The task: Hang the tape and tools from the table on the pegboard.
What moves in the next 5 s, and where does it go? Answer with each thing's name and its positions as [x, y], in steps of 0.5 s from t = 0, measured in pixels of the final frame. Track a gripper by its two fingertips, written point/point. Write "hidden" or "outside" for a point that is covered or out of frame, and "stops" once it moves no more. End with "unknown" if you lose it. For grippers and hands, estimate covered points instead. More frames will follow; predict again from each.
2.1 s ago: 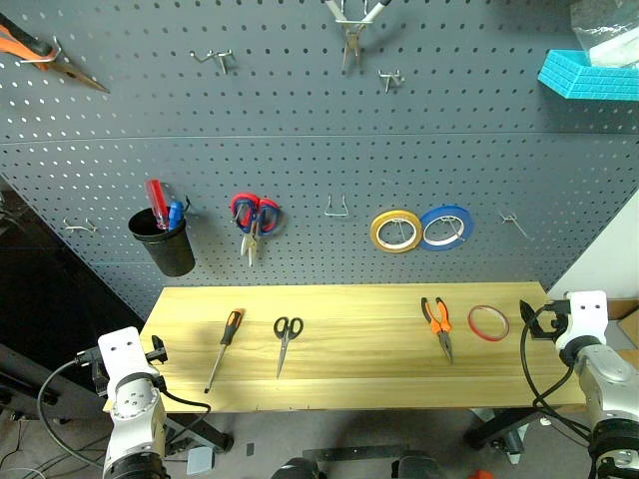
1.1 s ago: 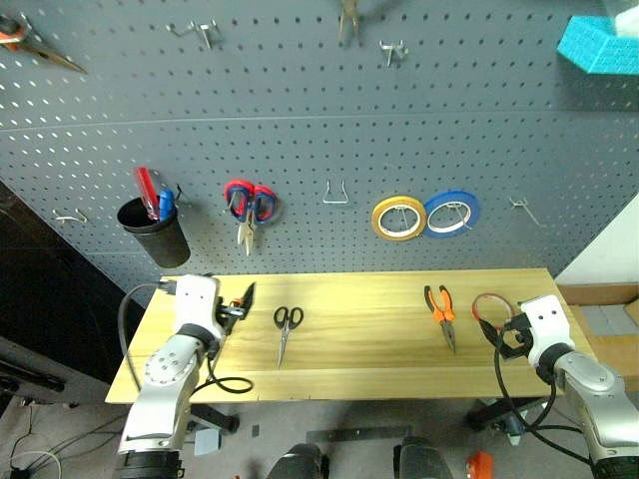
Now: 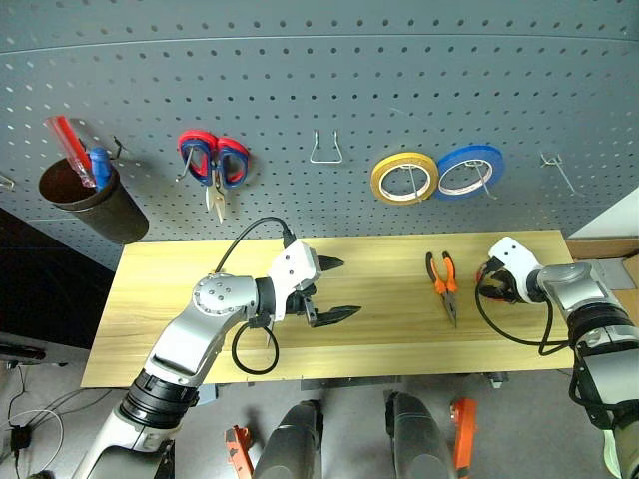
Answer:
red tape roll: [498, 280] [498, 278] [553, 223] [556, 183] [538, 176] [514, 168] [512, 167] [502, 163] stops
orange-handled pliers: [444, 285] [444, 284] [436, 278] [430, 275] [430, 275] [427, 274] [426, 274] [420, 271] [420, 271] [410, 269] [390, 263]
black-handled scissors: [274, 308] [276, 307] hidden hidden [262, 308] [261, 308] [259, 308] [255, 308] stops
orange and black screwdriver: hidden [208, 310] [200, 313] [195, 314] [195, 314] hidden hidden hidden hidden hidden [184, 318]
left gripper: [361, 307]/[345, 262] [364, 312]/[349, 265] [386, 310]/[373, 261] [388, 303]/[375, 254] [375, 291]/[358, 245] [335, 279]/[314, 238] [318, 283]/[300, 244] [323, 280]/[304, 241] [324, 278]/[304, 239] [318, 279]/[297, 241] [304, 279]/[275, 246]
right gripper: [477, 289]/[500, 277] [487, 291]/[496, 285] [525, 246]/[534, 242] [522, 205]/[531, 201] [498, 209]/[514, 205] [431, 261]/[473, 255] [412, 269]/[447, 264] [412, 274]/[437, 269] [413, 277]/[430, 273] [405, 276]/[420, 271] [382, 272]/[400, 265]

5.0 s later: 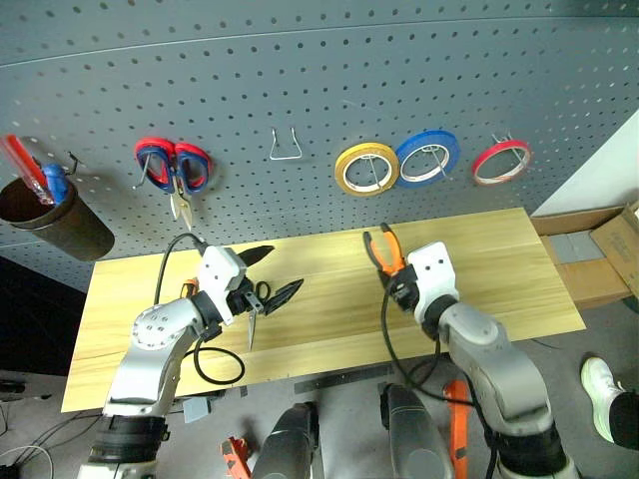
red tape roll: [501, 162] [504, 164] [507, 165] [503, 165] [501, 165] [503, 165] [504, 167] [506, 167] [508, 167] stops
orange-handled pliers: [390, 263] [320, 177] [247, 75] [240, 82] [267, 114] [284, 127] [302, 132] [302, 132] [303, 132] [304, 132] [308, 132]
black-handled scissors: [254, 307] [255, 306] [255, 305] [254, 305] [253, 305] [253, 304] [256, 303] [255, 303] [254, 303] [248, 295] [220, 247]
left gripper: [304, 279]/[275, 246] [277, 265]/[239, 239] [253, 252]/[208, 232] [259, 237]/[213, 211] [260, 233]/[215, 210] [262, 265]/[218, 247] [265, 303]/[222, 293] [263, 310]/[231, 303] [255, 312]/[237, 308] [246, 304]/[238, 303] [223, 257]/[215, 255]
right gripper: [382, 272]/[400, 265] [308, 196]/[338, 174] [238, 104]/[275, 69] [230, 106]/[263, 75] [257, 135]/[285, 108] [283, 182]/[316, 153] [316, 235]/[348, 203] [320, 267]/[347, 232] [327, 285]/[348, 246] [334, 298]/[349, 254] [340, 288]/[350, 237]

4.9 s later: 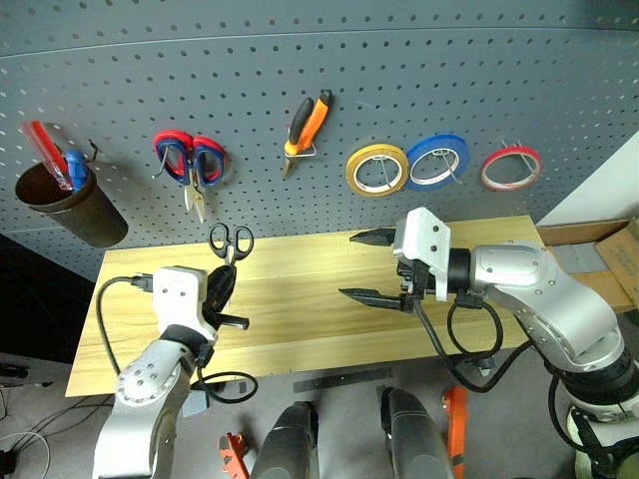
red tape roll: [511, 168] [515, 174] [513, 174] [511, 173] [511, 174] [501, 170] [499, 168] [496, 166] [496, 165] [521, 178] [513, 179]
orange-handled pliers: [307, 132] [316, 133] [315, 134] [313, 134] [313, 134] [303, 133] [298, 132] [293, 132] [293, 132] [321, 133] [316, 135]
black-handled scissors: [229, 260] [185, 194] [184, 185] [188, 183] [190, 178] [180, 180] [174, 181] [168, 182] [166, 183] [197, 174] [191, 177]
orange and black screwdriver: hidden [195, 310] [194, 310] [193, 310] [192, 310] [185, 314] [174, 320] [164, 325] [139, 328] [24, 230] hidden
left gripper: [231, 267]/[224, 265] [192, 214]/[183, 212] [191, 203]/[182, 202] [220, 222]/[179, 216] [193, 303]/[147, 302] [196, 299]/[156, 299] [183, 304]/[153, 305] [170, 309]/[151, 311] [141, 313]/[130, 316] [21, 208]/[7, 206] outside
right gripper: [338, 289]/[349, 238] [345, 281]/[354, 230] [343, 277]/[351, 226] [339, 273]/[350, 221] [308, 298]/[324, 254] [291, 291]/[308, 247] [288, 289]/[304, 243] [286, 286]/[300, 238] [283, 283]/[297, 233] [281, 290]/[283, 228] [279, 259]/[285, 199]

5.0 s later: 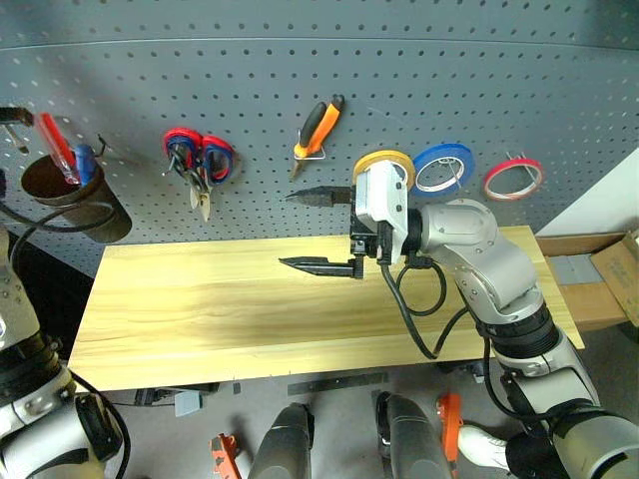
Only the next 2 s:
red tape roll: [513, 179] [502, 177] [493, 185] [484, 194] [476, 202]
orange-handled pliers: [316, 135] [305, 138] [305, 150] [305, 163] [307, 173]
black-handled scissors: [191, 177] [181, 183] [188, 192] [195, 201] [203, 209]
orange and black screwdriver: hidden [48, 122] [76, 145] [103, 169] [126, 185]
left gripper: outside [58, 105]/[27, 111] [135, 161]/[96, 163] [211, 218]/[166, 214] [248, 269]/[198, 267]
right gripper: [279, 259]/[285, 199] [284, 255]/[293, 195] [312, 259]/[330, 207] [341, 262]/[368, 219] [371, 278]/[401, 249]

